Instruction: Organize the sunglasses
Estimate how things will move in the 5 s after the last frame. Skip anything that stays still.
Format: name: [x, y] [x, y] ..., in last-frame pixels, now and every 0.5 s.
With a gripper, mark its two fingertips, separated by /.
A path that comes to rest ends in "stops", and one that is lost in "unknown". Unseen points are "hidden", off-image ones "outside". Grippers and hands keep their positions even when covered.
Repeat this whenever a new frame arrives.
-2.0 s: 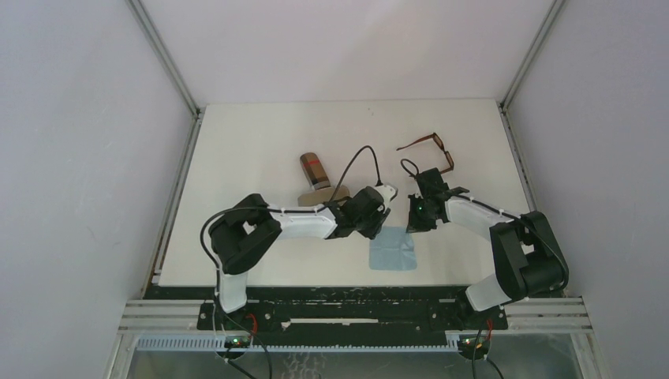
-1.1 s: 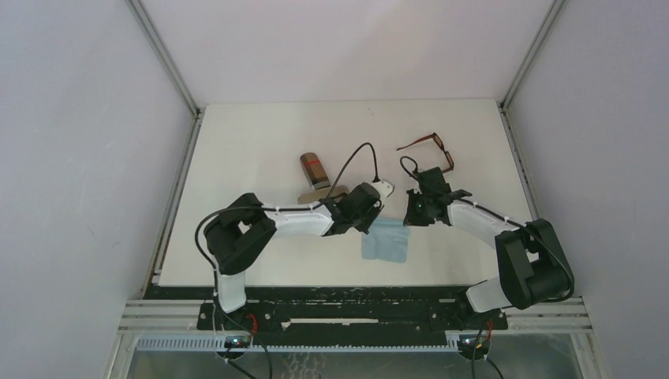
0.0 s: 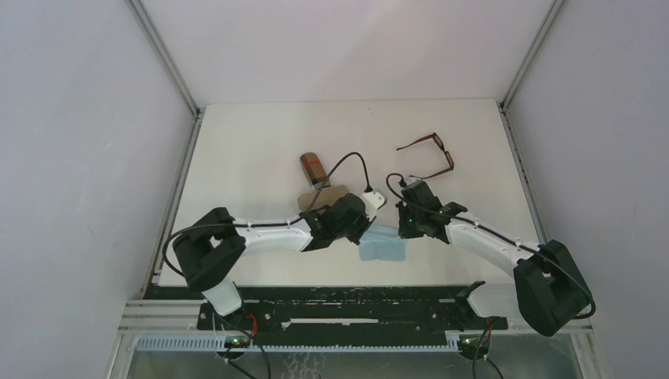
light blue cleaning cloth: [382, 244] [383, 247] [382, 251] [384, 251] [384, 251] [384, 251] [384, 251] [383, 251] [383, 250] [379, 246] [364, 235]
left gripper: [362, 240]/[359, 244] [362, 249]/[359, 253] [359, 258]/[351, 265] [362, 253]/[347, 267] [367, 240]/[359, 253] [365, 242]/[359, 255] [366, 243]/[360, 255] [364, 246]/[360, 253] [363, 249]/[361, 252] [361, 247]/[359, 250] [347, 240]/[345, 243]
right gripper: [398, 235]/[400, 238] [400, 240]/[402, 243] [399, 246]/[403, 251] [400, 243]/[409, 250] [400, 242]/[411, 246] [400, 239]/[411, 243] [400, 239]/[411, 243] [397, 238]/[407, 242] [395, 237]/[403, 240] [396, 235]/[399, 238] [380, 223]/[383, 225]

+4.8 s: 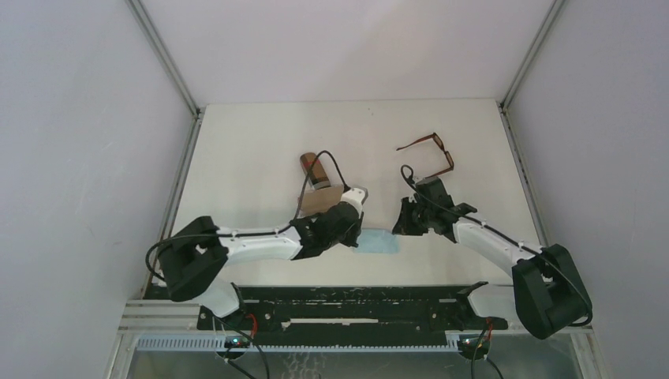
light blue cleaning cloth: [375, 241] [349, 227] [332, 216] [330, 207] [329, 203] [328, 202] stops
left gripper: [359, 244]/[356, 247] [331, 236]/[330, 239] [314, 226]/[313, 229] [311, 216]/[310, 219] [311, 211]/[310, 214] [311, 210]/[310, 213] [313, 207]/[311, 211] [313, 201]/[310, 211] [311, 197]/[308, 209] [301, 196]/[300, 211] [289, 198]/[290, 215]
right gripper: [392, 231]/[395, 233] [365, 213]/[369, 215] [348, 199]/[351, 201] [345, 190]/[348, 193] [344, 187]/[347, 189] [342, 187]/[345, 189] [342, 185]/[345, 187] [341, 185]/[348, 187] [344, 182]/[353, 184] [364, 179]/[373, 184] [409, 172]/[420, 179]

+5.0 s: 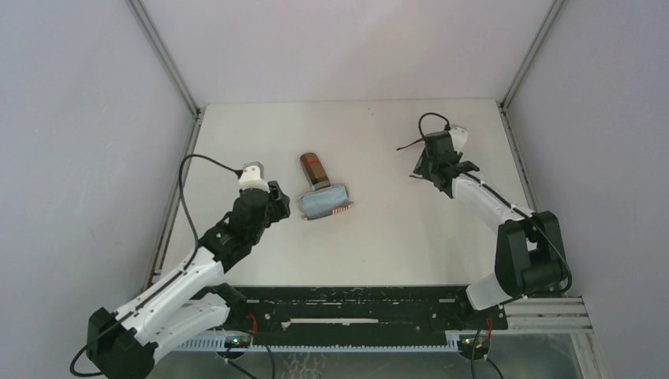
tortoiseshell sunglasses: [434, 156] [434, 156] [434, 156] [433, 156] [430, 157] [420, 162] [377, 187] [377, 192] [377, 197] [374, 198] [369, 194]
left gripper: [287, 198]/[289, 216] [290, 205]/[289, 223] [291, 206]/[289, 224] [291, 207]/[289, 225] [292, 207]/[290, 225] [297, 204]/[293, 224] [322, 199]/[315, 221] [340, 196]/[335, 213] [358, 193]/[355, 205] [361, 191]/[359, 200] [350, 189]/[348, 197]
right gripper: [414, 171]/[425, 178] [423, 161]/[438, 173] [422, 158]/[439, 173] [423, 161]/[436, 173] [424, 165]/[434, 174] [427, 169]/[434, 176] [396, 173]/[400, 181] [392, 178]/[398, 185] [388, 183]/[395, 189] [396, 189]/[403, 201] [412, 197]/[421, 218]

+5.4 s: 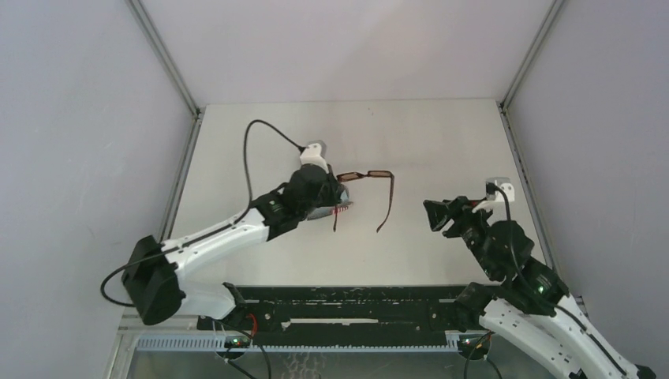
tortoiseshell sunglasses: [365, 191] [352, 197] [342, 199] [339, 201] [340, 202] [340, 205] [339, 210] [339, 205] [353, 208] [372, 217] [390, 225]
left gripper: [342, 187]/[340, 195] [340, 191]/[336, 196] [340, 195]/[337, 199] [341, 197]/[339, 202] [341, 199]/[339, 204] [341, 199]/[339, 204] [341, 199]/[339, 204] [341, 197]/[339, 206] [331, 194]/[328, 207] [318, 191]/[312, 208] [304, 188]/[297, 208]
right gripper: [424, 202]/[433, 230] [400, 200]/[398, 223] [377, 189]/[368, 207] [361, 177]/[356, 195] [352, 174]/[351, 190] [349, 177]/[350, 187] [347, 178]/[349, 188] [348, 178]/[349, 185] [364, 188]/[364, 194] [386, 203]/[385, 209] [407, 217]/[406, 224]

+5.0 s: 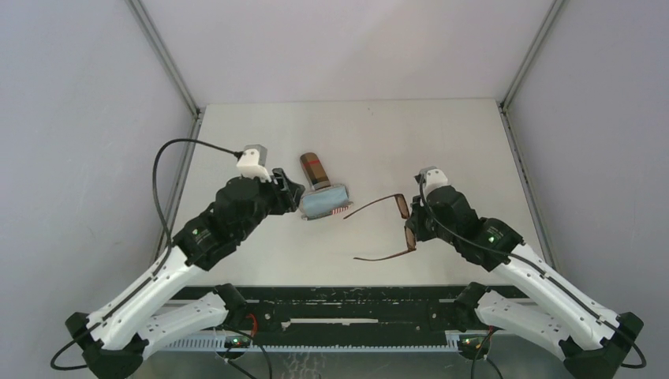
tortoiseshell sunglasses: [392, 226] [376, 238] [368, 227] [363, 226] [370, 221] [403, 193] [394, 209] [390, 220] [393, 227] [399, 229] [401, 229]
left gripper: [303, 187]/[296, 208] [324, 196]/[319, 217] [341, 205]/[333, 228] [357, 207]/[348, 234] [357, 208]/[349, 232] [354, 226]/[342, 249] [359, 226]/[350, 252] [373, 221]/[362, 246] [365, 217]/[357, 239] [339, 222]/[334, 240] [323, 224]/[321, 239]
right gripper: [409, 219]/[408, 225] [390, 229]/[390, 235] [380, 217]/[380, 224] [371, 216]/[372, 223] [377, 212]/[378, 218] [414, 188]/[412, 194] [401, 205]/[400, 210] [394, 217]/[393, 222] [395, 226]/[395, 231] [401, 227]/[401, 232] [403, 228]/[403, 233]

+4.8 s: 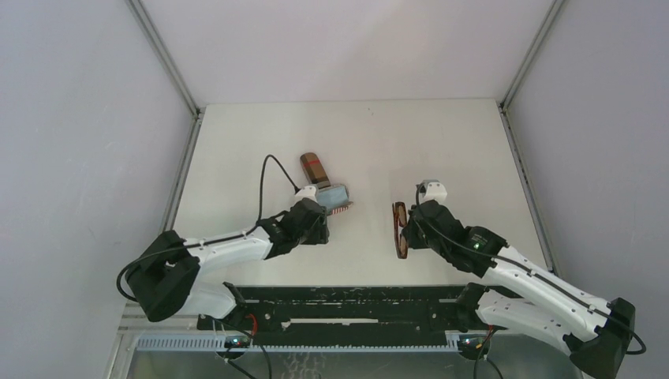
light blue cleaning cloth: [325, 199] [326, 199] [328, 200] [330, 200] [334, 201] [338, 202] stops
tortoiseshell sunglasses: [400, 230] [401, 228] [399, 226] [400, 225] [382, 211] [359, 194] [343, 192] [342, 193] [346, 193] stops
open flag-pattern glasses case: [325, 202] [326, 202] [327, 203] [327, 202] [331, 201] [335, 202] stops
left gripper: [328, 227]/[325, 243] [314, 216]/[314, 232] [305, 206]/[305, 222] [309, 193]/[310, 209] [314, 190]/[315, 207] [318, 187]/[319, 203] [321, 185]/[322, 201] stops
right gripper: [402, 228]/[402, 233] [403, 227]/[403, 232] [401, 225]/[401, 230] [402, 224]/[402, 229] [384, 210]/[384, 215] [361, 193]/[362, 197] [344, 191]/[345, 194] [343, 192]/[344, 195] [347, 192]/[348, 196] stops

